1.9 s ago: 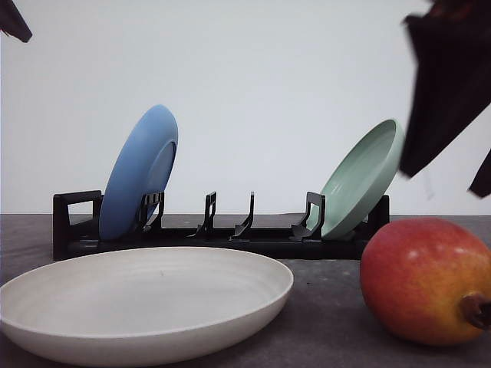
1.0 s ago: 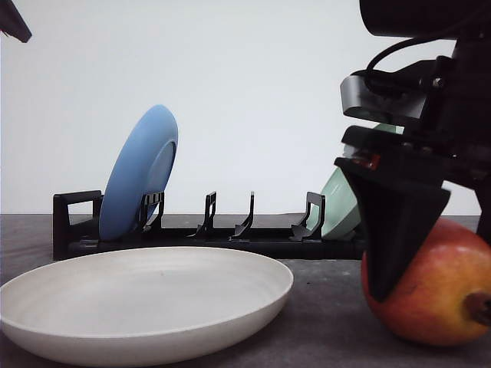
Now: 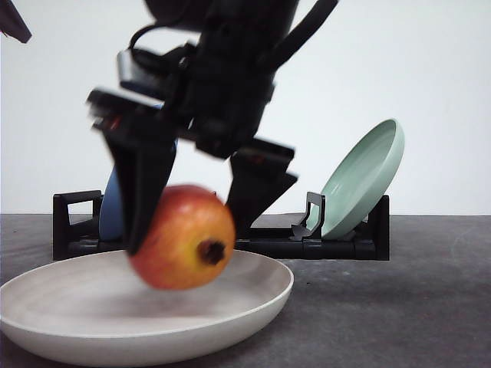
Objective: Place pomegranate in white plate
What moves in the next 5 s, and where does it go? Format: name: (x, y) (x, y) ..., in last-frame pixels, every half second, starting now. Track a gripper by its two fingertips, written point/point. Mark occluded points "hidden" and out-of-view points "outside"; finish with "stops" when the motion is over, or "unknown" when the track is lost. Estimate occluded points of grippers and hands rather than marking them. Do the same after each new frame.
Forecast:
red-orange pomegranate: (181, 237) (166, 261) (165, 262) (165, 263) (163, 263) stops
robot's left gripper: outside/(19, 43) outside/(19, 43) outside/(19, 43) outside/(19, 43) outside/(17, 46) outside outside outside outside outside outside
robot's right gripper: (127, 269)/(188, 271) (102, 294)/(183, 294) (96, 209)/(176, 214) (199, 111)/(261, 144) (387, 124)/(436, 153) (424, 136)/(426, 137) (421, 132)/(423, 133) stops

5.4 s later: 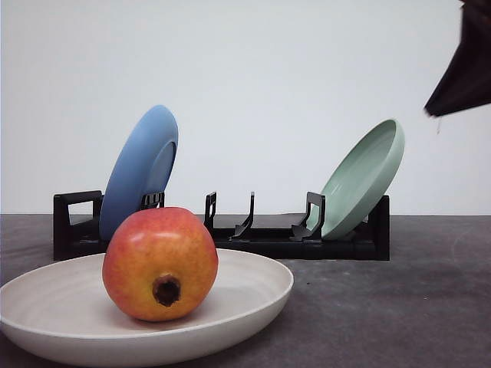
robot's right gripper: (435, 108)/(437, 109) outside outside stops

